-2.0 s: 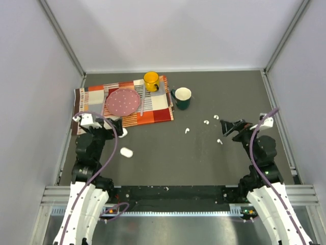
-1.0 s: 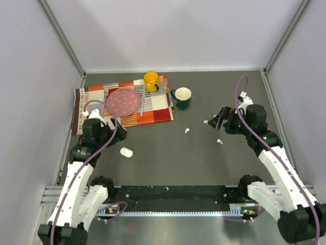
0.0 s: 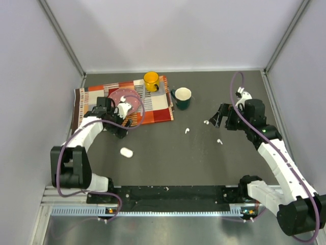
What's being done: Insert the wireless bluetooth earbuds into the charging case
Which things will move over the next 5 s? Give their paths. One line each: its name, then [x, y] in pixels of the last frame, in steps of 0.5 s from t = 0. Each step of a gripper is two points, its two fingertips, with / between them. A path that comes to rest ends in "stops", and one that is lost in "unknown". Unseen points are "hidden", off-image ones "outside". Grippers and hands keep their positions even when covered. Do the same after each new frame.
white charging case: hidden [123, 133] [123, 133] [123, 133] [124, 133] [138, 131] [192, 127] [223, 131] [225, 132] hidden hidden
white stemmed earbud: [187, 131] [187, 131] [187, 131] [187, 131] [187, 131] [187, 131] [193, 139] [203, 155] stops
white curved clip earbud: [206, 122] [206, 122] [206, 122] [206, 122] [206, 122] [206, 122] [209, 122] [214, 121] stops
robot's left gripper: [114, 127]/[125, 135] [118, 126]/[127, 134] [116, 128]/[125, 135] [118, 130]/[125, 136] [119, 132]/[125, 138] [121, 134]/[124, 137] [122, 131]/[123, 132] [120, 121]/[122, 123] [121, 113]/[132, 122] stops
robot's right gripper: [210, 120]/[225, 121] [211, 120]/[227, 122] [212, 121]/[228, 123] [212, 121]/[228, 124] [212, 122]/[228, 124] [212, 123]/[229, 125] [213, 123]/[229, 126] [217, 125]/[234, 132] [221, 130]/[237, 139] [203, 148]/[217, 155] [193, 155]/[208, 162]

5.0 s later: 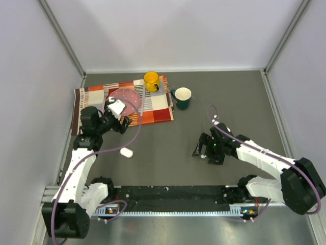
white charging case: hidden hidden hidden hidden [225, 132] [225, 132] [224, 132] [225, 133] [224, 134] [219, 130] [210, 119]
robot's left gripper: [121, 111]/[132, 120] [120, 111]/[131, 120] [120, 111]/[131, 120] [119, 110]/[133, 122] [119, 110]/[133, 122] [117, 110]/[132, 121] [117, 110]/[131, 121] [116, 111]/[131, 118] [125, 110]/[138, 115] [152, 112]/[161, 117] [184, 113]/[195, 125]
robot's right gripper: [193, 155]/[208, 162] [186, 150]/[201, 157] [179, 139]/[194, 144] [201, 125]/[217, 132] [222, 127]/[237, 136] [222, 128]/[235, 136] [221, 129]/[232, 136] [222, 129]/[231, 135] [224, 130]/[230, 135] [217, 125]/[222, 131] [208, 113]/[210, 120]

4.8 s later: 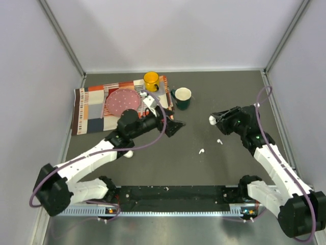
white charging case: [213, 120] [205, 118] [200, 115] [200, 114] [200, 113] [199, 112] [195, 111] [193, 111] stops
robot's left gripper: [174, 113]/[185, 123] [188, 111]/[201, 123] [192, 109]/[204, 119] [195, 108]/[206, 116] [200, 111]/[205, 115] [201, 112]/[204, 115] [194, 109]/[196, 112] [195, 112]/[196, 116] [194, 109]/[197, 116] stops
robot's right gripper: [213, 115]/[215, 122] [204, 111]/[205, 118] [200, 110]/[201, 117] [200, 109]/[201, 116] [201, 108]/[201, 115] [200, 107]/[201, 115] [195, 105]/[198, 114] [194, 108]/[195, 114] [193, 108]/[194, 113] stops

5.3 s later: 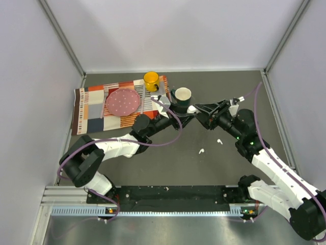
white charging case: [192, 110] [192, 111] [193, 112] [192, 112] [191, 112] [185, 115] [180, 116] stops
robot's left gripper: [193, 108]/[197, 114] [193, 109]/[197, 115] [193, 109]/[197, 115] [195, 111]/[197, 114] [194, 112]/[196, 116] [186, 115]/[188, 119] [182, 114]/[184, 119] [183, 114]/[185, 119] [184, 113]/[186, 118] stops
robot's right gripper: [194, 106]/[193, 112] [194, 108]/[194, 114] [194, 109]/[194, 115] [194, 109]/[194, 115] [193, 105]/[194, 117] [192, 104]/[201, 108] [184, 111]/[190, 116] [183, 111]/[184, 116] [182, 113]/[183, 117] stops

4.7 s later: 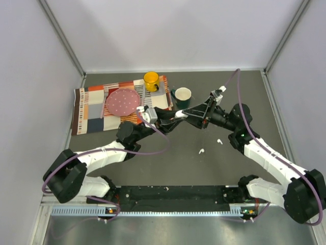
white charging case: [181, 114] [181, 114] [179, 114] [172, 116] [170, 119] [171, 122] [171, 124] [171, 125] [168, 125] [167, 125] [165, 125]
robot's left gripper: [183, 112]/[186, 117] [184, 112]/[186, 116] [183, 111]/[185, 116] [173, 112]/[175, 117] [172, 117]/[174, 122] [174, 120]/[175, 125] [174, 123]/[175, 129] [173, 126]/[174, 131] [169, 126]/[171, 131] stops
robot's right gripper: [182, 112]/[182, 117] [183, 111]/[181, 116] [181, 111]/[181, 122] [181, 111]/[188, 110] [174, 123]/[184, 116] [174, 122]/[184, 116] [173, 117]/[184, 112] [176, 111]/[188, 108] [204, 125]/[220, 123] [213, 138]/[224, 135] [215, 142]/[225, 139]

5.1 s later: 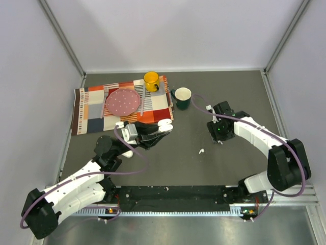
robot's right gripper: [215, 142]/[224, 139] [215, 143]/[223, 141] [214, 142]/[222, 141] [211, 143]/[219, 142] [214, 138]/[222, 137] [214, 139]/[221, 139] [214, 139]/[220, 139] [215, 139]/[220, 139] [215, 139]/[219, 139] stops

